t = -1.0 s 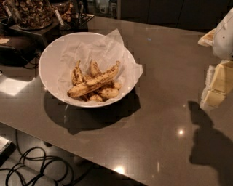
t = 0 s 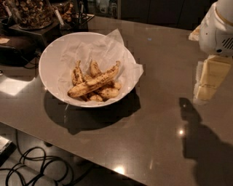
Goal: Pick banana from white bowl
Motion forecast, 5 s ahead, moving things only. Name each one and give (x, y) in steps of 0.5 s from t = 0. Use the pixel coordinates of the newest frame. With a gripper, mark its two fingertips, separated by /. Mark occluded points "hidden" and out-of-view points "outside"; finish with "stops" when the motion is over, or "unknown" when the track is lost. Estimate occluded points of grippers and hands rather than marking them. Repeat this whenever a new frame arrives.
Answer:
robot gripper: (199, 103)/(190, 39) (195, 101)/(182, 33) (190, 96)/(177, 26) (172, 88)/(160, 16) (167, 86)/(155, 11) (156, 89)/(137, 18) (143, 94)/(118, 30) (139, 91)/(112, 29) (130, 88)/(100, 28) (123, 90)/(94, 35) (117, 91)/(93, 43)

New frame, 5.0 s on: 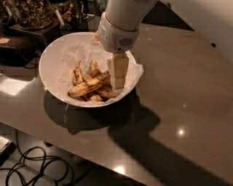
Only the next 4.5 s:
spotted ripe banana: (95, 82) (95, 82) (95, 82) (95, 82) (95, 82) (95, 83) (95, 83) (96, 83) (100, 85) (105, 77)
robot gripper: (117, 91)/(93, 43) (110, 87)/(95, 53) (104, 85)/(95, 60) (103, 85)/(94, 63) (102, 88)/(93, 69) (100, 91)/(93, 74) (99, 90)/(94, 76) (99, 91)/(95, 78) (103, 93)/(99, 80) (108, 86)/(103, 72)

